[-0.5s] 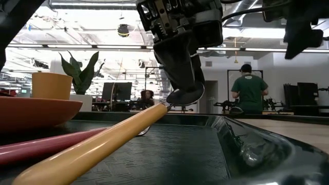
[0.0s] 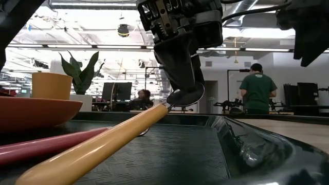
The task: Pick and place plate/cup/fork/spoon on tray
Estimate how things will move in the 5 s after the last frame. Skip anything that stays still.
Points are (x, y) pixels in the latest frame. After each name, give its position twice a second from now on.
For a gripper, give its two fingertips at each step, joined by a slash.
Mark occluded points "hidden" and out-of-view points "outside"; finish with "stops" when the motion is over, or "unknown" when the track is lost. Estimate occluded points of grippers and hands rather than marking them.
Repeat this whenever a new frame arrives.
spoon with yellow handle: (110, 141) (117, 145) (123, 150) (114, 153) (105, 156) stops
robot's left gripper: (190, 91)/(190, 91) (187, 98)/(187, 98) (192, 106)/(192, 106) (188, 109)/(187, 107) (190, 111)/(188, 104) outside outside outside (94, 22)/(93, 17) (85, 31)/(83, 25) (87, 43)/(85, 39)
robot's right gripper: (296, 59)/(304, 66) (294, 57)/(302, 64) (293, 57)/(301, 64) (293, 57)/(301, 64) (292, 57)/(300, 64) outside/(272, 10) outside outside/(274, 9) (266, 12)/(261, 29) (264, 21)/(257, 38) (261, 39)/(255, 52)

